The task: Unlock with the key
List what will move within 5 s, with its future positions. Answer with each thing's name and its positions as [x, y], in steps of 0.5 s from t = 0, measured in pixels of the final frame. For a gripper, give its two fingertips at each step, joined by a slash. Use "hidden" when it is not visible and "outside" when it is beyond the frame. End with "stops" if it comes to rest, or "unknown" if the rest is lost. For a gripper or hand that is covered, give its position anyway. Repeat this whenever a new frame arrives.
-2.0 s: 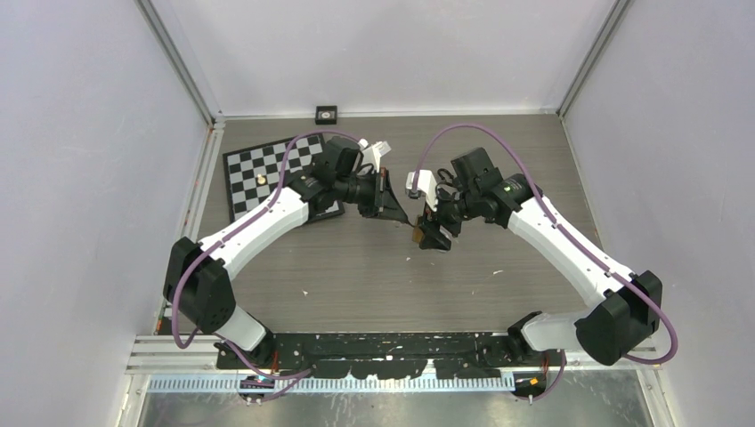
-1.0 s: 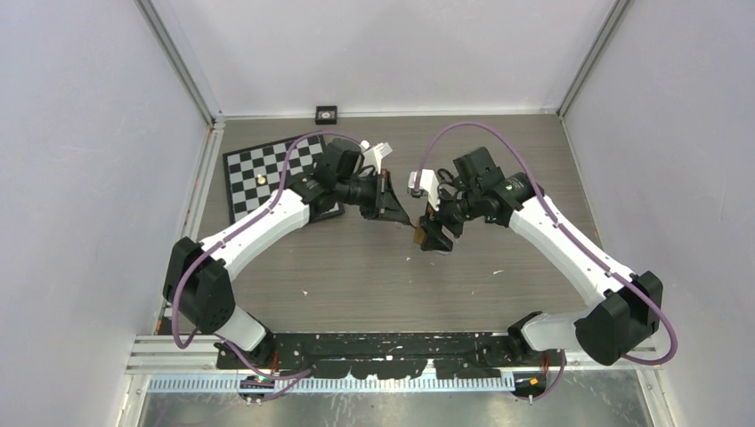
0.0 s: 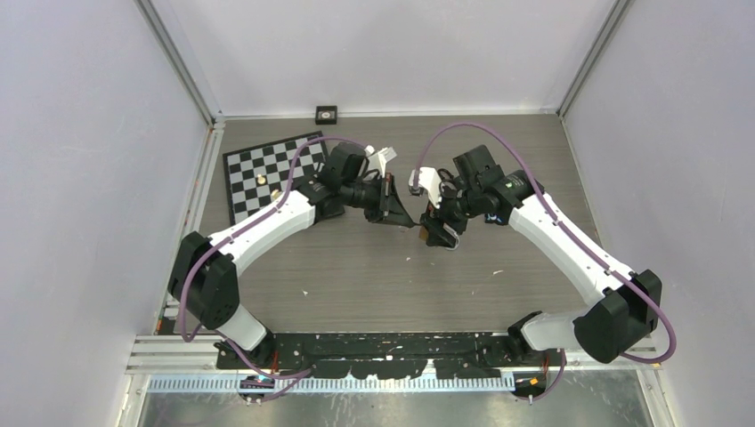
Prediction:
small silver key: [415, 225] [417, 232] [419, 238] stops
robot's left gripper: [413, 224]/[413, 224] [412, 230]/[413, 229] [415, 236]/[416, 236] stops
robot's right gripper: [427, 242]/[434, 218] [429, 250]/[432, 224] [433, 258]/[433, 232] [434, 256]/[433, 230] [435, 252]/[433, 225] [435, 254]/[432, 226] stops

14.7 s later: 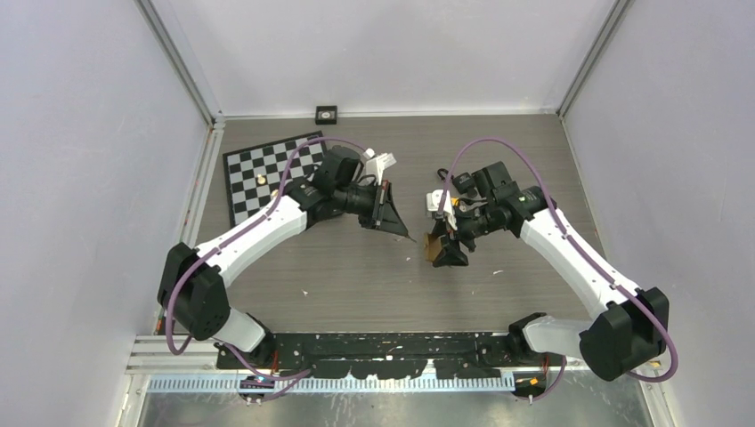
robot's left gripper: [406, 232]/[407, 232] [418, 239]/[418, 239] stops

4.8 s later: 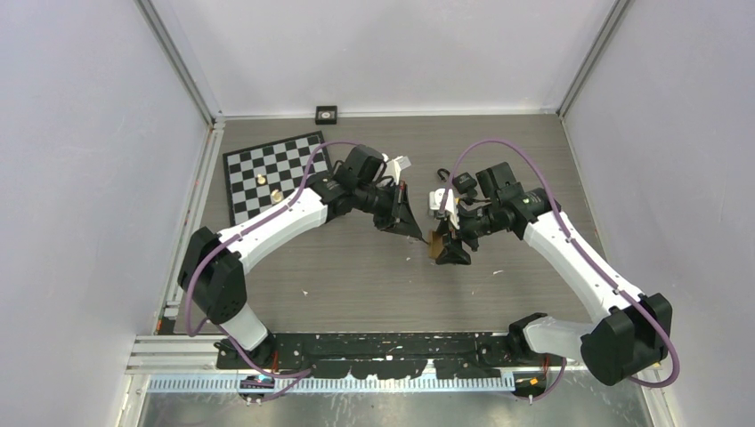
brass padlock: [442, 247] [442, 247] [442, 245] [442, 244] [441, 244] [441, 246] [442, 247] [445, 245] [446, 254] [448, 259] [449, 268]
robot's right gripper: [437, 260]/[436, 234] [437, 260]/[436, 234] [437, 259]/[437, 233] [437, 258]/[437, 233] [436, 258]/[437, 233] [435, 259]/[437, 235] [435, 254]/[441, 232] [441, 258]/[443, 232] [444, 264]/[440, 237] [447, 269]/[442, 242] [447, 279]/[439, 252]

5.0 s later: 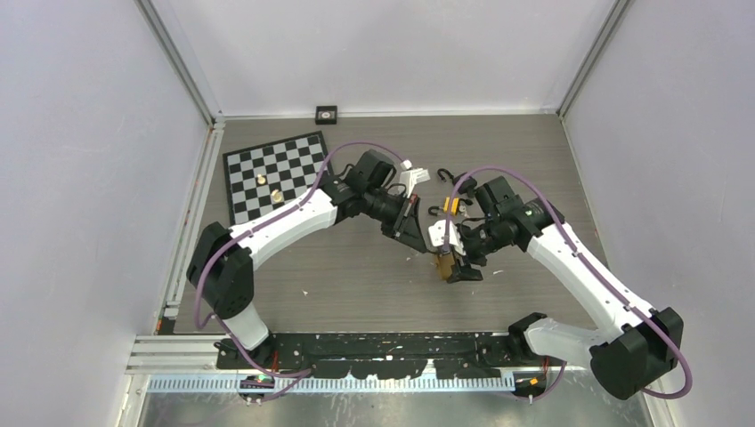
brass padlock: [449, 268] [448, 273] [447, 276] [448, 273] [447, 267] [447, 265] [447, 261] [444, 259] [437, 262] [430, 264] [423, 267]
small silver key: [429, 252] [413, 263] [412, 266] [427, 271] [427, 266] [426, 264] [426, 262] [419, 262] [416, 262] [412, 263] [409, 263]
robot's left gripper: [425, 249]/[426, 249] [408, 257]/[409, 258] [407, 260]/[407, 260] [423, 266]/[423, 266] [423, 262]/[423, 263] [423, 261]/[424, 261] [425, 260]/[426, 260] [410, 257]/[411, 258] [401, 246]/[401, 248] [405, 258]/[405, 260] [405, 265]/[404, 266]
robot's right gripper: [447, 279]/[439, 252] [446, 288]/[434, 260] [448, 295]/[434, 266] [447, 288]/[434, 259] [447, 281]/[436, 252] [447, 280]/[436, 251] [446, 275]/[436, 246] [444, 273]/[436, 244] [440, 278]/[433, 250] [428, 281]/[421, 257] [424, 282]/[414, 259]

